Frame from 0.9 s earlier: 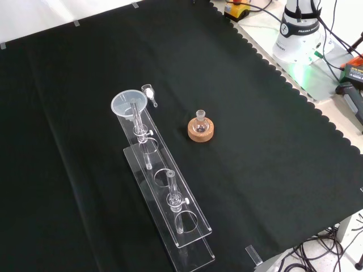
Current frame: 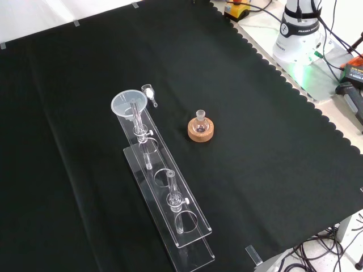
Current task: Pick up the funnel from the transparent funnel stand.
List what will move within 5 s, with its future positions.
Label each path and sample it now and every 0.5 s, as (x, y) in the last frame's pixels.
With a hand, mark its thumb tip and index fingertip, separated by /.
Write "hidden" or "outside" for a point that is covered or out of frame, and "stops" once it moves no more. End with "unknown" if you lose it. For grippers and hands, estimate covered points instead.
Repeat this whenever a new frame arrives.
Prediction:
five-fingered robot hand: outside outside outside (154, 18)/(101, 5) (136, 38)/(79, 26) (130, 54)/(72, 44) (130, 87)/(74, 83) (147, 103)/(92, 103) (151, 111)/(99, 113) (155, 113)/(105, 117) (157, 114)/(112, 117)

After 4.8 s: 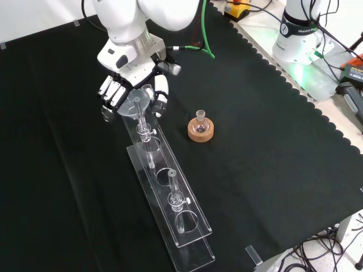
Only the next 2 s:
translucent plastic funnel: (133, 107) (138, 103) (139, 98) (138, 81) (142, 38)
five-fingered robot hand: (158, 114)/(109, 118) (155, 113)/(116, 115) (153, 110)/(119, 106) (148, 98)/(117, 86) (150, 58)/(119, 40)

